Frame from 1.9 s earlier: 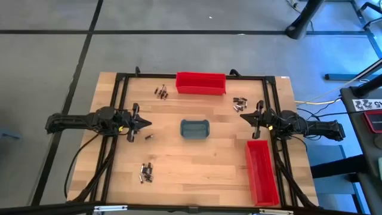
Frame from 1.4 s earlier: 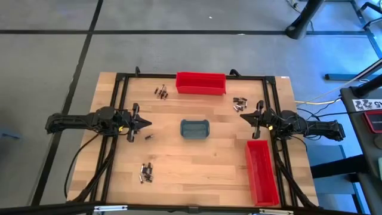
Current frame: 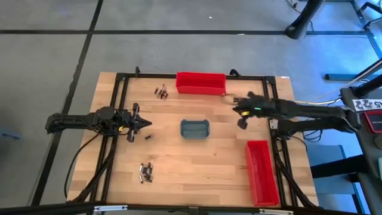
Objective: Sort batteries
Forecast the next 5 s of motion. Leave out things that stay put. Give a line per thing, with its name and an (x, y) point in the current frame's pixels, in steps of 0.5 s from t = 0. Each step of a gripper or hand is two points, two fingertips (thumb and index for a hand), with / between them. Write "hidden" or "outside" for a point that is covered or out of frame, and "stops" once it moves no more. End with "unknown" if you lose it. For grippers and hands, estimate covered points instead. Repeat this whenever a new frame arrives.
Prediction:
silver battery: (141, 167) (137, 167) (133, 166) (129, 164) (124, 163) (120, 162) (117, 161) stops
robot's right gripper: (233, 110)/(233, 109) (234, 111)/(236, 108) (234, 111)/(238, 108) (233, 112)/(237, 108) (234, 115)/(238, 111) (236, 113)/(236, 113) (238, 122)/(238, 122) (265, 167)/(265, 166) (265, 180)/(265, 179) (259, 183)/(259, 182) (257, 182)/(257, 181)

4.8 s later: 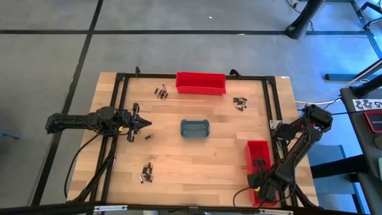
robot's right gripper: (258, 182)/(258, 181) (255, 182)/(255, 179) (260, 181)/(259, 173) (247, 152)/(247, 146) (233, 116)/(236, 110) (237, 113)/(241, 108) (237, 115)/(240, 110) (238, 115)/(238, 115) (230, 119)/(231, 119) (202, 128)/(202, 128) (194, 129)/(194, 128)

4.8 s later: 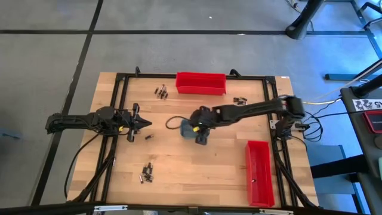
robot's right gripper: (194, 128)/(194, 128) (195, 131)/(195, 130) (195, 133)/(196, 130) (198, 126)/(200, 119) (227, 118)/(228, 112) (230, 114)/(234, 110) (233, 116)/(237, 111) (232, 117)/(232, 117) (211, 109)/(211, 108) (205, 77)/(205, 76) (208, 83)/(208, 82)

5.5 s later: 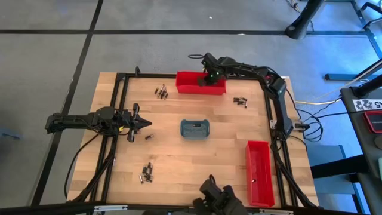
red plastic bin: (201, 83) (200, 83) (200, 82) (197, 83) (194, 85) (193, 91) (193, 91) (193, 91) (193, 91) (193, 91) (192, 94)
robot's right gripper: (207, 85)/(208, 85) (208, 85)/(209, 85) (209, 86)/(209, 86) (203, 81)/(209, 79) (205, 79)/(211, 76) (204, 82)/(208, 76) (200, 95)/(202, 87) (198, 97)/(199, 89) (199, 96)/(199, 88) (201, 89)/(201, 88) (199, 90)/(199, 90)

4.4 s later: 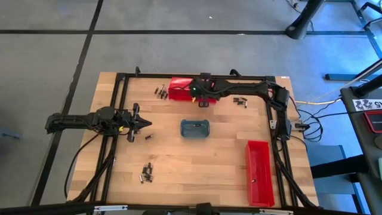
human hand: outside outside (226, 213)/(221, 203) (227, 212)/(226, 203) (230, 211)/(233, 203) (233, 210)/(240, 202) outside outside outside outside outside
robot's left gripper: (152, 124)/(152, 124) (152, 124)/(152, 124) (152, 124)/(152, 124) (152, 124)/(152, 124) (152, 124)/(152, 124) (152, 124)/(152, 124) (152, 124)/(152, 124) (151, 123)/(151, 123) (151, 123)/(151, 123) (140, 109)/(140, 109) (140, 109)/(140, 109)
robot's right gripper: (201, 91)/(201, 87) (198, 89)/(198, 89) (203, 89)/(203, 88) (204, 80)/(204, 80) (202, 77)/(203, 71) (214, 75)/(215, 69) (236, 103)/(239, 100) (242, 110)/(246, 108) (241, 107)/(248, 103) (244, 106)/(252, 104) (246, 108)/(251, 107)

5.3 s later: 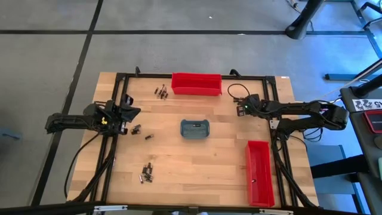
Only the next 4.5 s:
silver battery: hidden hidden hidden (255, 154) hidden hidden hidden hidden (254, 179) (254, 179)
robot's right gripper: (248, 108)/(250, 108) (249, 106)/(250, 106) (244, 121)/(244, 121) (259, 158)/(259, 158) (264, 175)/(264, 174) (259, 174)/(259, 173) (257, 176)/(257, 174) (259, 176)/(258, 171) (240, 144)/(242, 138) (220, 133)/(221, 128)

